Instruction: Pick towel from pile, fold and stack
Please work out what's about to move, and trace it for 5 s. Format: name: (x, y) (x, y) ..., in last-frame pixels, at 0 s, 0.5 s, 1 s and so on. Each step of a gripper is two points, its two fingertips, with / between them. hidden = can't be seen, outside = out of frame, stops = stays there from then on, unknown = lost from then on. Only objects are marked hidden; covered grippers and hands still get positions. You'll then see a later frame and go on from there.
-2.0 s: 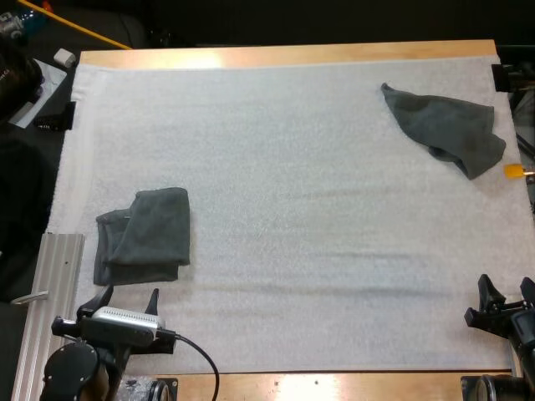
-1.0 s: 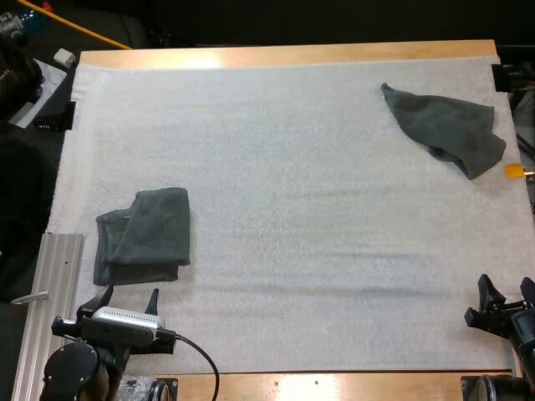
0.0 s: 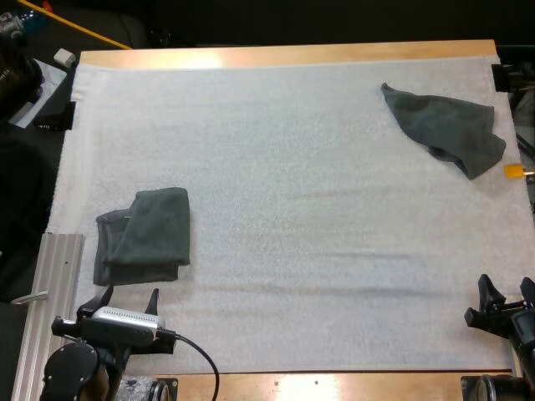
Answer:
left gripper: (111, 286)/(156, 289) (111, 286)/(156, 289) (111, 286)/(156, 289) (111, 286)/(156, 289) (127, 277)/(172, 291) (153, 263)/(194, 288) (164, 257)/(202, 286) (169, 253)/(206, 284) (173, 251)/(209, 283) stops
right gripper: (483, 276)/(526, 278) (483, 276)/(526, 278) (483, 276)/(526, 278) (483, 276)/(526, 278) (486, 270)/(530, 271) (472, 251)/(513, 247) (464, 207)/(498, 201) (459, 156)/(485, 151) (443, 124)/(459, 117) (432, 131)/(445, 125) (427, 130)/(435, 125)

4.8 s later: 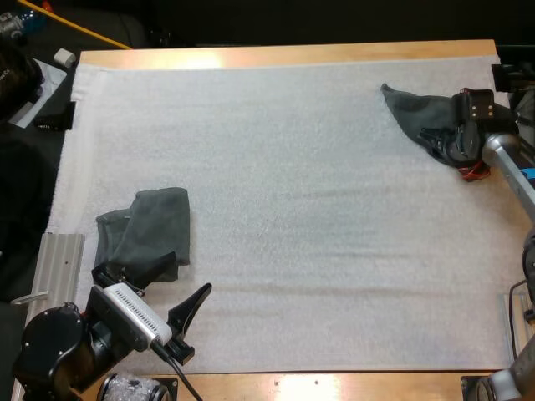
crumpled dark gray towel: (449, 129) (437, 111) (431, 104) (410, 156) (353, 220) (337, 248) (336, 256) (336, 264) (336, 264) (335, 263) (331, 253)
left gripper: (175, 254)/(210, 285) (175, 254)/(210, 285) (175, 254)/(210, 285) (175, 254)/(210, 285) (175, 255)/(210, 286) (175, 258)/(210, 288) (177, 265)/(211, 294) (179, 272)/(212, 300) (181, 292)/(213, 318) (182, 298)/(214, 323) (183, 299)/(214, 325)
right gripper: (426, 136)/(436, 130) (427, 122)/(434, 117) (430, 118)/(433, 114) (417, 170)/(420, 166) (373, 230)/(376, 226) (348, 256)/(351, 252) (349, 266)/(352, 262) (349, 277)/(352, 272) (341, 290)/(351, 273) (340, 282)/(344, 273) (339, 263)/(342, 259)

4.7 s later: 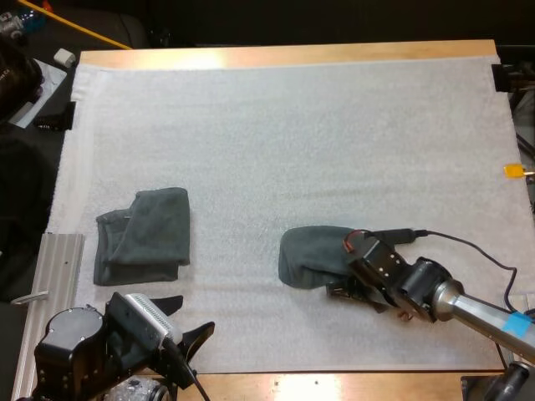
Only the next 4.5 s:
crumpled dark gray towel: (334, 262) (329, 246) (320, 204) (322, 220) (325, 236) (325, 239) stops
right gripper: (339, 277)/(342, 273) (339, 253)/(342, 249) (327, 213)/(329, 209) (334, 234)/(341, 220) (341, 254)/(352, 232) (341, 281)/(353, 260) (331, 290)/(343, 272) (318, 281)/(326, 268) (307, 266)/(317, 252) (300, 249)/(313, 231)

